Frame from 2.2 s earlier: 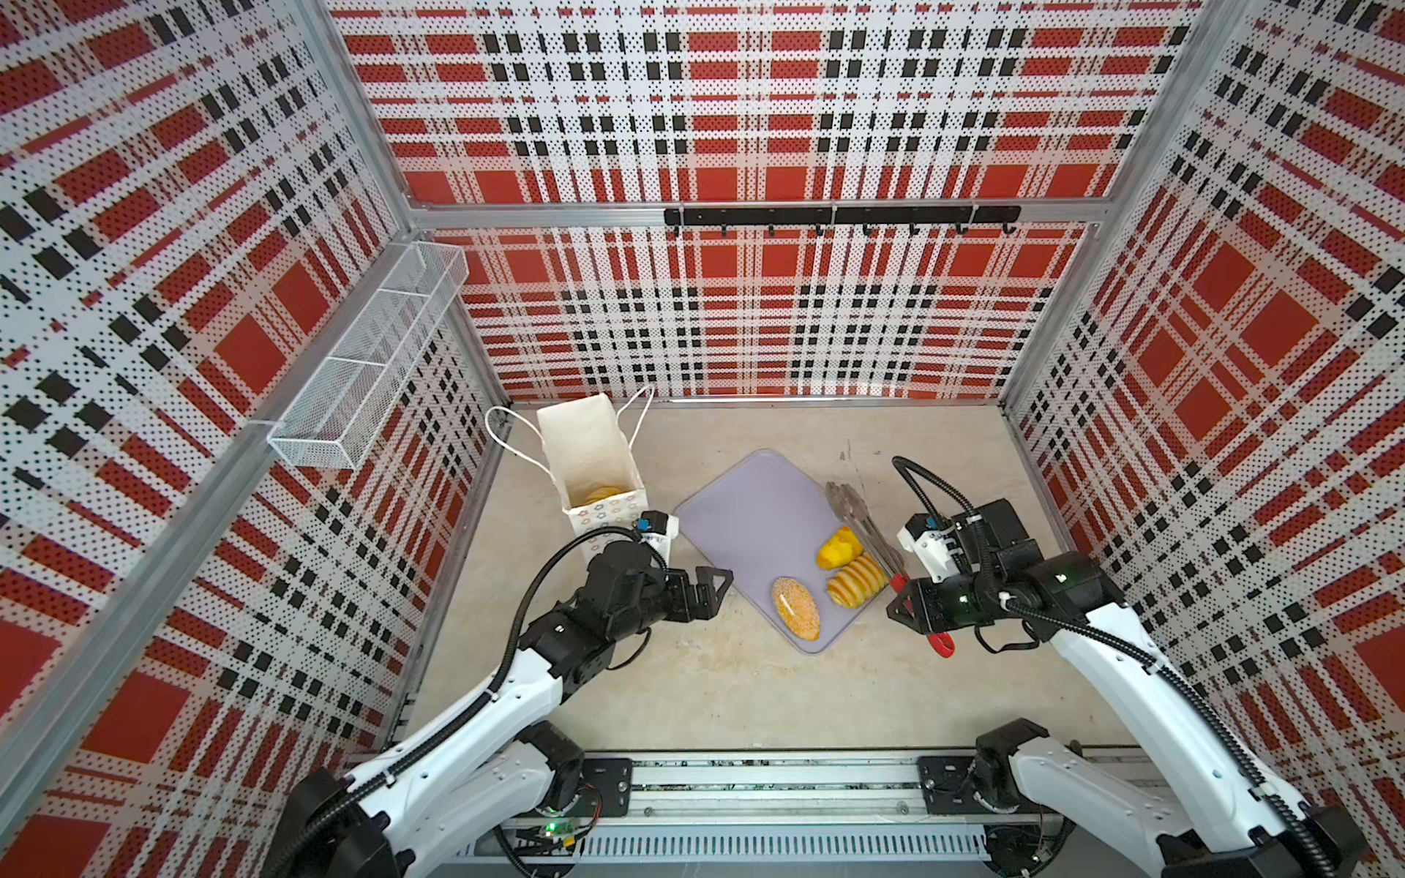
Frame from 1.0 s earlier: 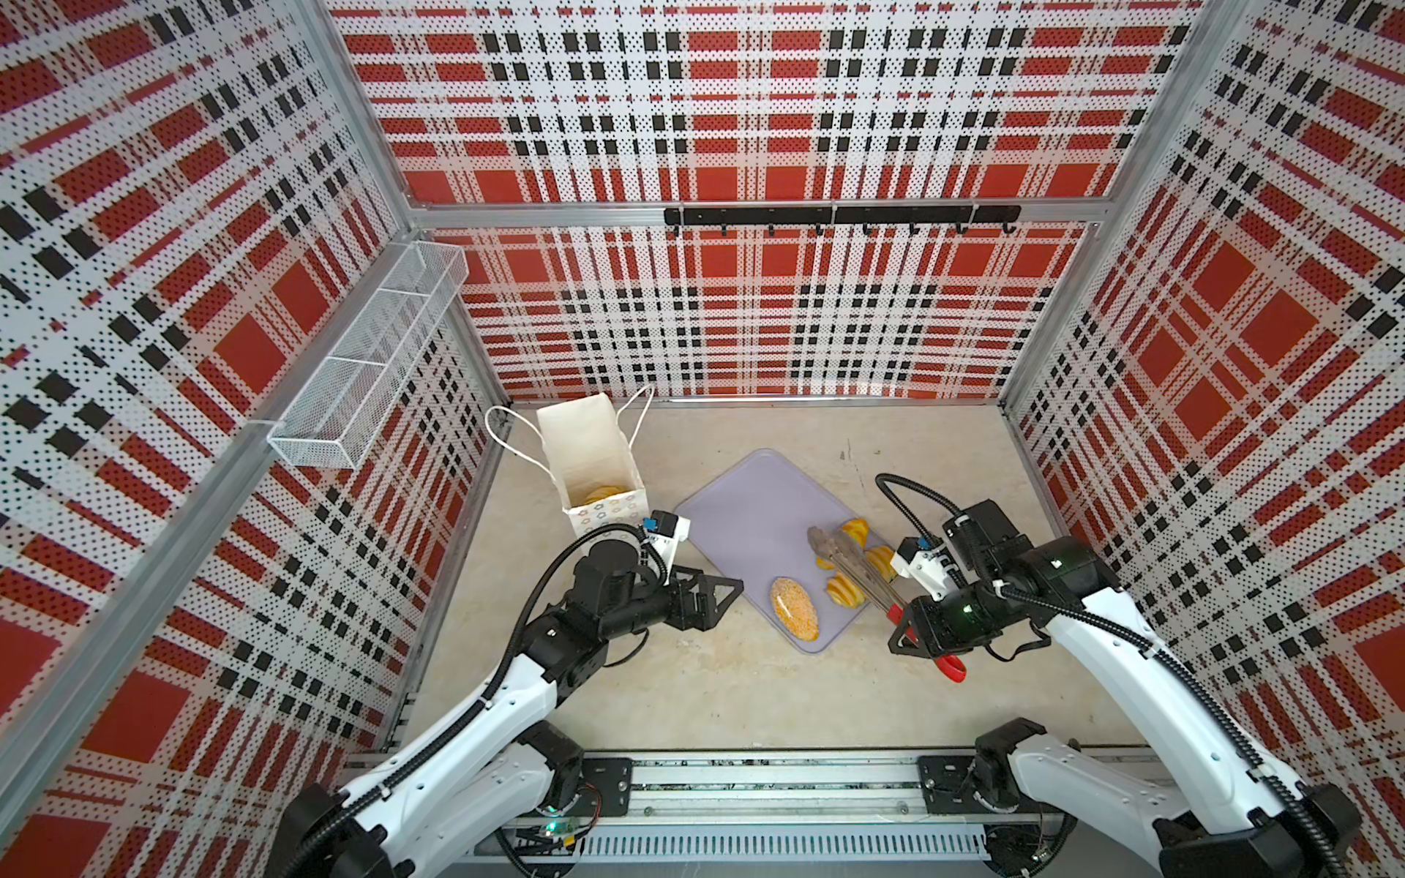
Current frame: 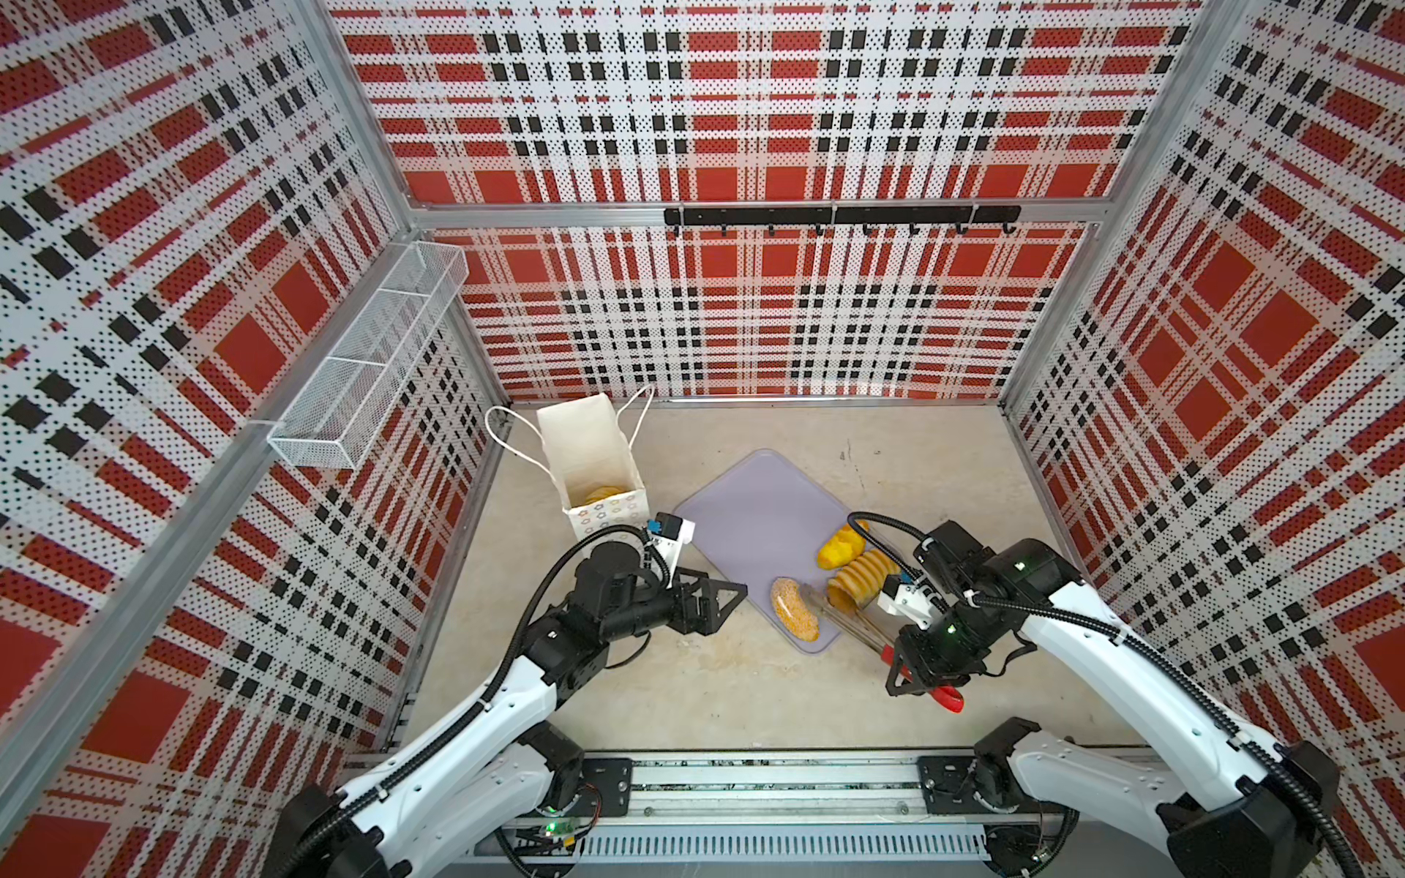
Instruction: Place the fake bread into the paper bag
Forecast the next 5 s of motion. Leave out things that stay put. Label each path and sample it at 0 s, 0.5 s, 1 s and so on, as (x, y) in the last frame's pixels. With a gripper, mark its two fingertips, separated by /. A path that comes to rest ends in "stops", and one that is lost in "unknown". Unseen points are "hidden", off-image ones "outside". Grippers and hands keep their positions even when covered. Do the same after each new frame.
red-handled metal tongs: (874, 641) (858, 639) (852, 639) (852, 621) (846, 559) (827, 481) (733, 454) (676, 475) (665, 491) stops
oval sesame bread: (795, 608) (795, 608) (793, 606) (789, 577) (788, 501) (763, 407) (657, 386) (601, 418) (594, 449) (602, 468) (610, 487)
robot's left gripper: (708, 578)/(746, 591) (707, 578)/(746, 591) (707, 578)/(745, 591) (705, 577)/(744, 589) (700, 544)/(742, 555) (678, 470)/(725, 473) (534, 457)/(586, 435) (487, 502)/(529, 470) (496, 499)/(536, 471) stops
robot's right gripper: (890, 691)/(906, 690) (878, 689)/(893, 687) (870, 691)/(882, 689) (870, 677)/(879, 675) (866, 618)/(875, 616) (856, 543)/(864, 540) (760, 513)/(766, 507) (698, 531)/(706, 524) (700, 545)/(711, 535) stops

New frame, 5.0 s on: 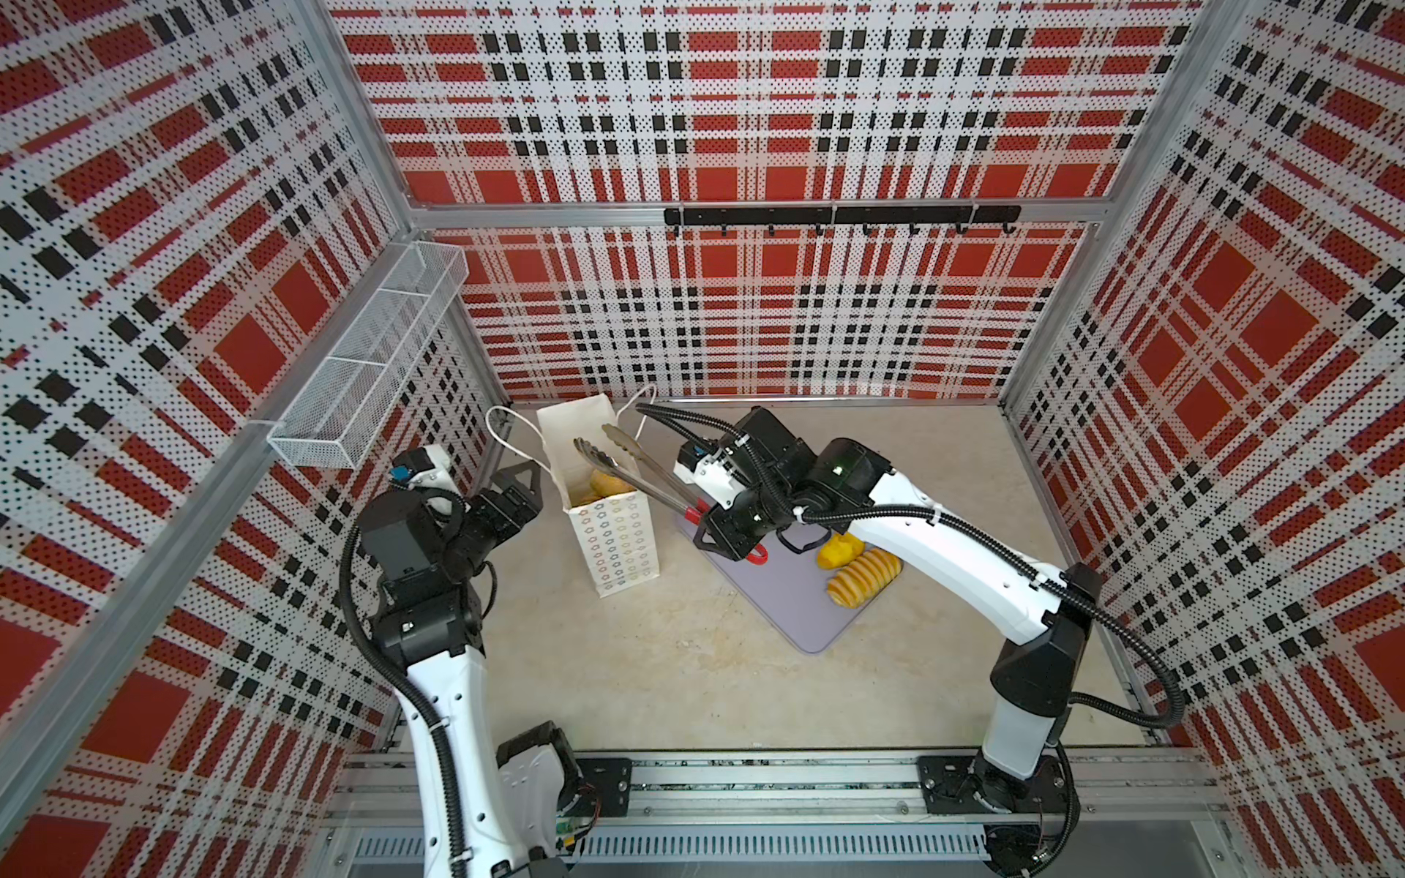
white paper bag: (599, 492) (599, 492) (599, 492) (599, 492) (615, 487) (617, 441) (651, 438) stops
red-handled metal tongs: (665, 489) (681, 457) (782, 419) (789, 423) (799, 424) (819, 424) (835, 426) (843, 428) (845, 439) (849, 446) (867, 471)
oval sesame bread: (610, 487) (615, 483) (615, 483) (615, 483) (621, 472) (632, 448) hidden hidden hidden hidden hidden
robot's left gripper: (495, 493)/(535, 465) (492, 478)/(531, 449) (504, 443)/(536, 419) (522, 433)/(524, 431) (554, 395)/(556, 393) (587, 339)/(589, 338) (622, 317)/(623, 316) (571, 393)/(573, 392) (576, 364)/(582, 361) (581, 358)/(600, 350) (544, 382)/(581, 364)
robot's right gripper: (696, 544)/(708, 533) (713, 518)/(724, 507) (796, 483)/(808, 477) (802, 486)/(814, 480) (808, 486)/(819, 480) (824, 484)/(835, 480) (841, 485)/(853, 482) (843, 487)/(856, 484) (843, 497)/(856, 495) (848, 502)/(860, 499) (869, 526)/(883, 524)

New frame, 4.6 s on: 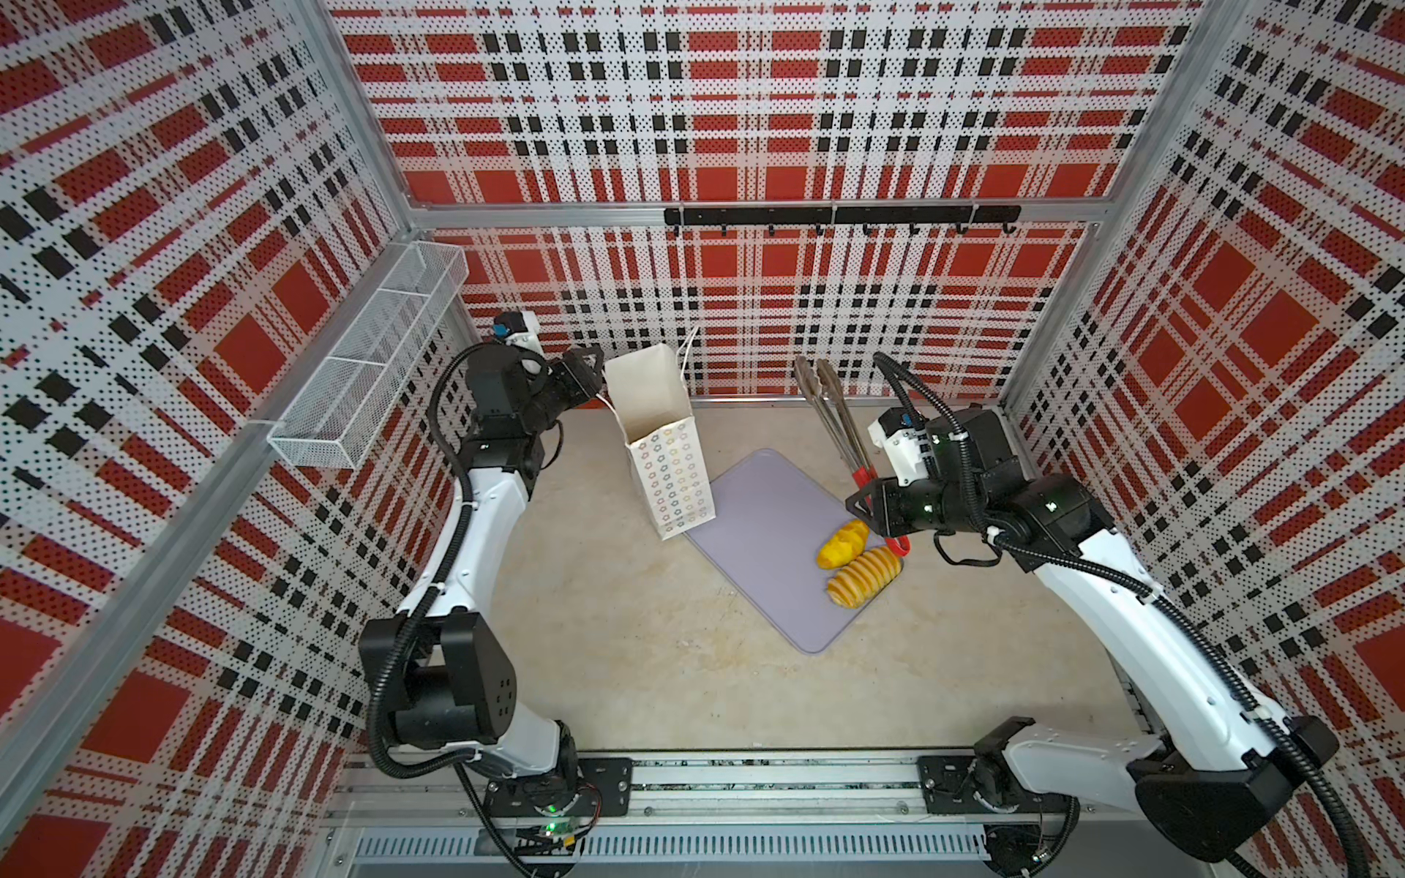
red-handled metal tongs: (850, 448) (872, 476) (874, 487) (886, 528) (897, 564) (903, 588) (909, 611) (909, 626) (889, 606) stops
small yellow bread: (841, 544) (841, 544) (841, 544) (841, 544) (841, 544) (841, 544) (841, 544) (837, 542) (818, 529) stops
robot's left gripper: (579, 361)/(602, 351) (527, 388)/(566, 368) (517, 472)/(567, 456) (559, 477)/(615, 474) (619, 500)/(667, 517) (664, 526)/(705, 554) stops
robot's right gripper: (849, 503)/(862, 501) (871, 530)/(885, 529) (874, 542)/(887, 540) (884, 574)/(899, 573) (898, 615)/(913, 615) (907, 663)/(922, 666) (909, 679)/(927, 685) (900, 675)/(919, 681) (881, 647)/(898, 652) stops

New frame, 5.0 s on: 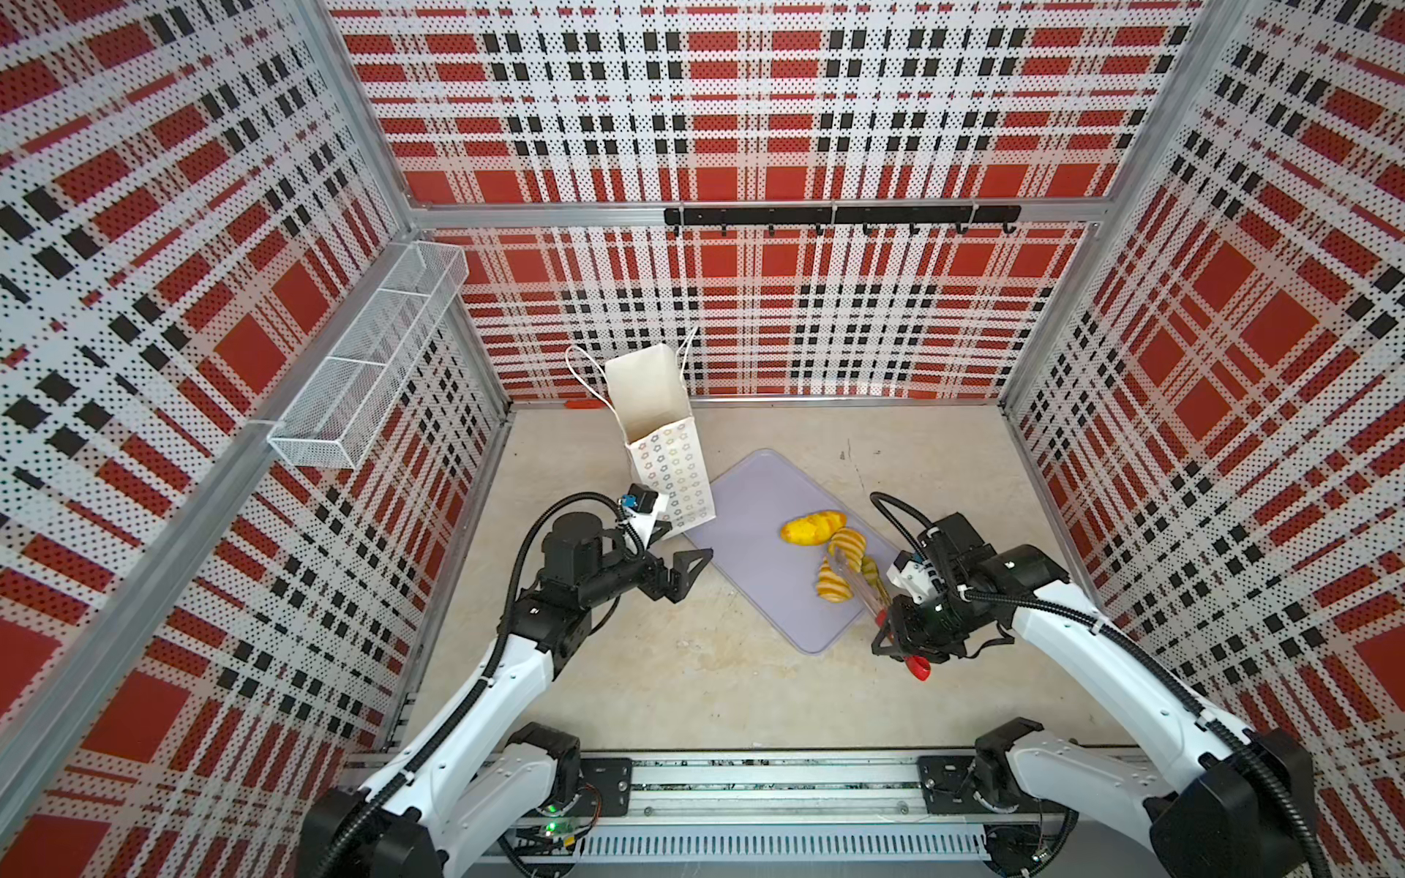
red-handled metal tongs: (880, 608) (885, 612) (907, 564) (861, 485) (810, 437) (748, 437) (726, 435) (715, 421) (709, 427) stops
ridged striped bread: (839, 564) (843, 562) (856, 492) (803, 405) (743, 359) (674, 373) (658, 379) (649, 363) (650, 383) (644, 414) (639, 439)
robot's left gripper: (672, 526)/(712, 554) (672, 526)/(712, 554) (671, 524)/(711, 553) (643, 503)/(686, 528) (632, 497)/(675, 520) stops
robot's right gripper: (875, 650)/(892, 654) (884, 654)/(894, 657) (899, 616)/(910, 618) (877, 550)/(884, 547) (825, 500)/(832, 495) (765, 489)/(773, 483) (746, 486)/(753, 480) (734, 471)/(743, 465) (729, 484)/(740, 477) stops

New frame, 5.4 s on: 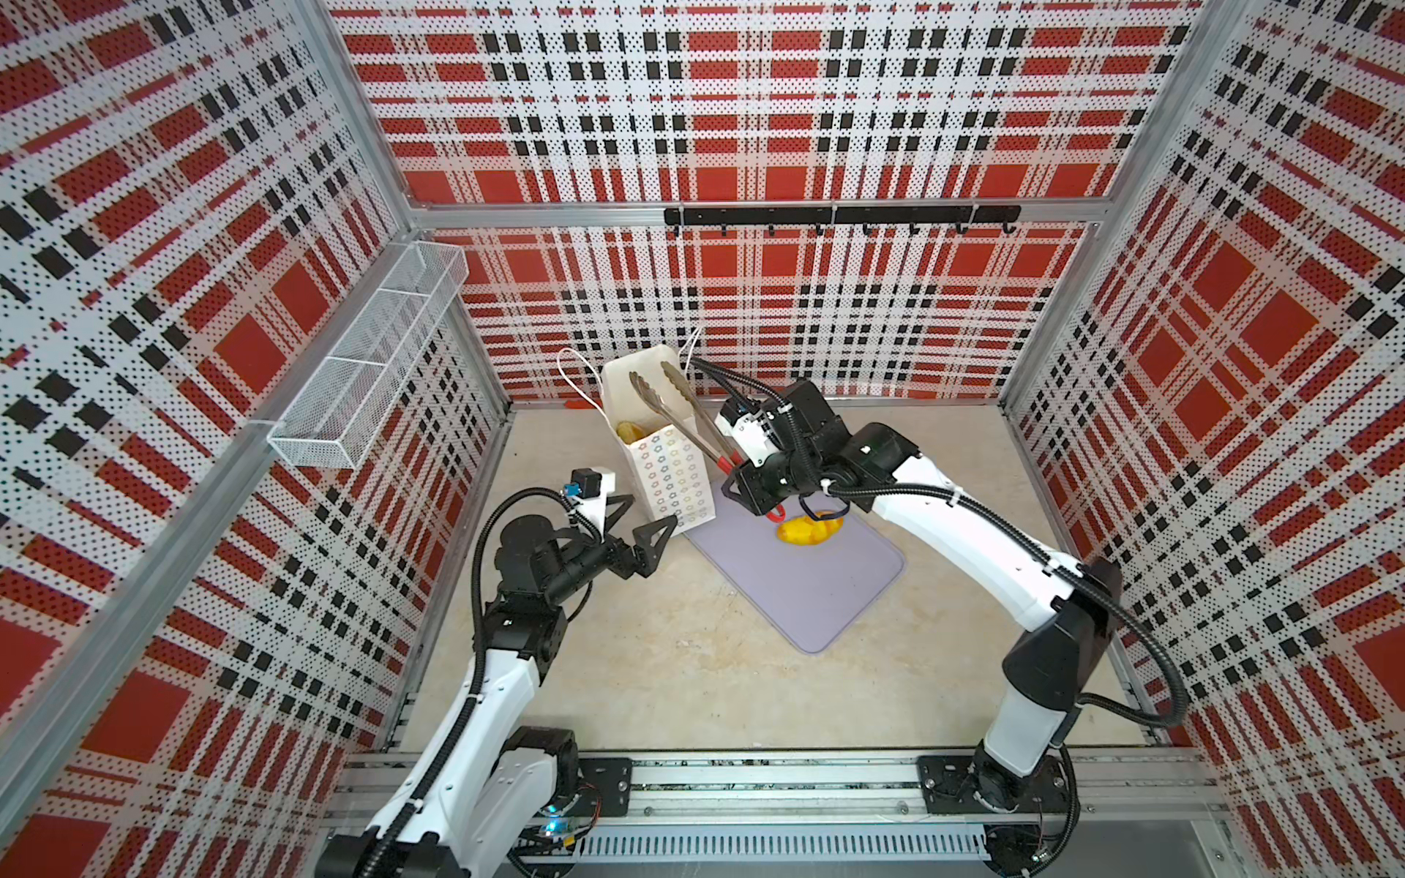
red-handled metal tongs: (709, 435) (793, 474) (856, 558) (855, 565) (854, 573) (848, 575) (832, 569) (829, 550) (845, 509) (858, 457) (785, 397)
small yellow bread: (808, 527) (808, 527) (808, 527) (808, 527) (808, 527) (808, 528) (808, 531) (793, 515) (804, 464) (806, 395) (719, 351)
robot's right gripper: (723, 491)/(736, 482) (798, 534)/(813, 526) (855, 609)/(872, 606) (871, 623)/(888, 625) (853, 616)/(870, 619) (838, 616)/(853, 621) (817, 607)/(831, 612) (822, 597)/(828, 598) (836, 564)/(841, 565) (854, 519)/(861, 518) (808, 468)/(814, 464)

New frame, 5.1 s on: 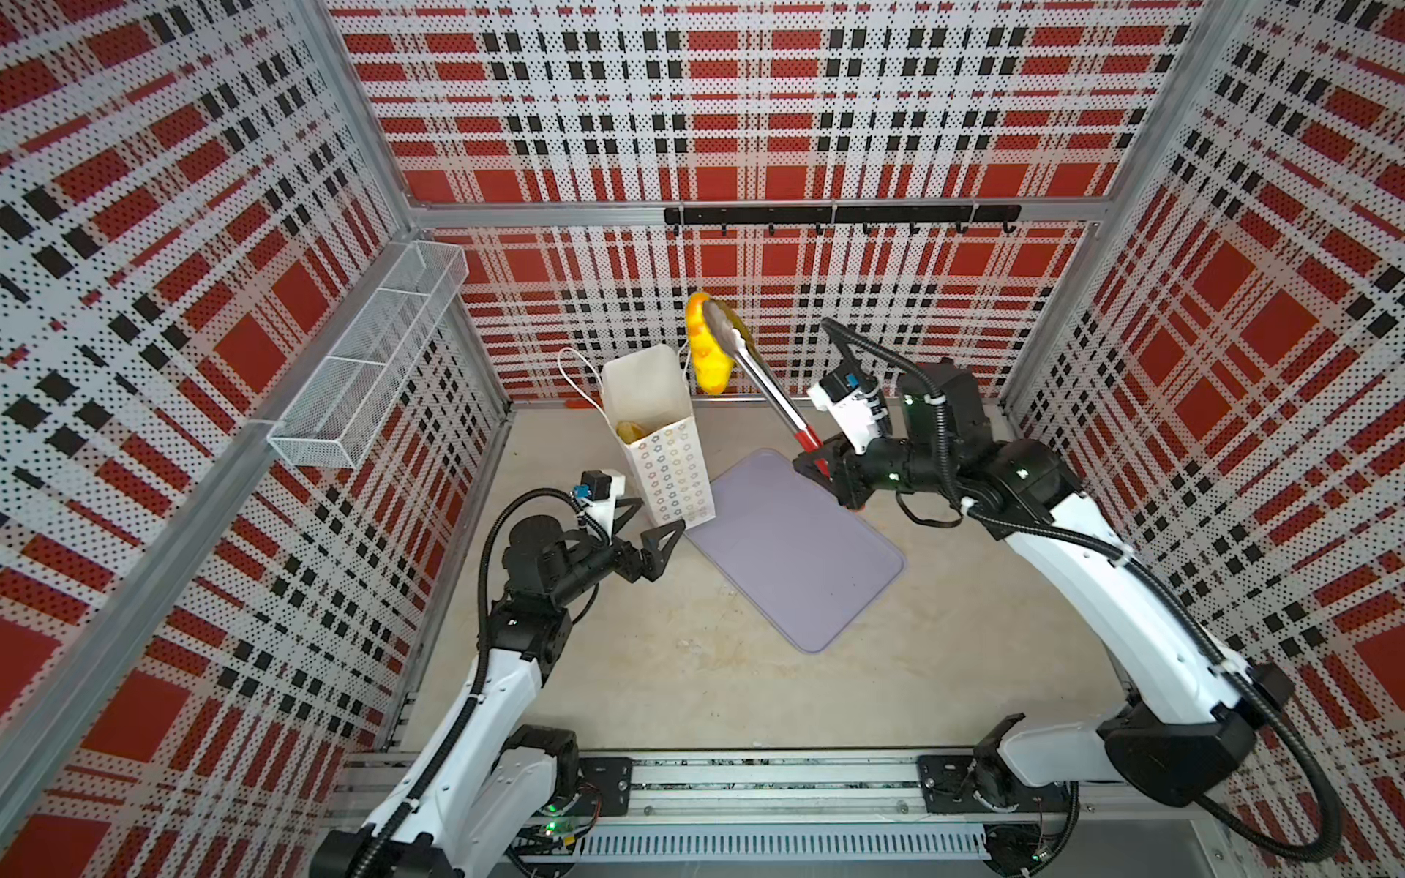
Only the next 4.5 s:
red-handled metal tongs: (775, 389) (723, 413) (711, 422) (711, 432) (752, 462) (811, 508) (808, 542) (791, 559) stops
small yellow bread: (707, 345) (664, 378) (652, 404) (653, 434) stops
robot's left gripper: (641, 502)/(682, 524) (640, 502)/(682, 524) (639, 502)/(681, 524) (639, 502)/(681, 523) (637, 501)/(679, 522) (610, 499)/(661, 513) (561, 516)/(618, 510) (547, 527)/(602, 512) (542, 539)/(594, 519) (521, 538)/(575, 515)
robot's right gripper: (795, 465)/(801, 460) (743, 466)/(749, 462) (734, 471)/(742, 464) (732, 480)/(740, 473) (775, 502)/(784, 494) (823, 557)/(834, 551) (819, 585)/(831, 581) (801, 589)/(822, 584) (815, 541)/(841, 538) (880, 505)/(925, 505)

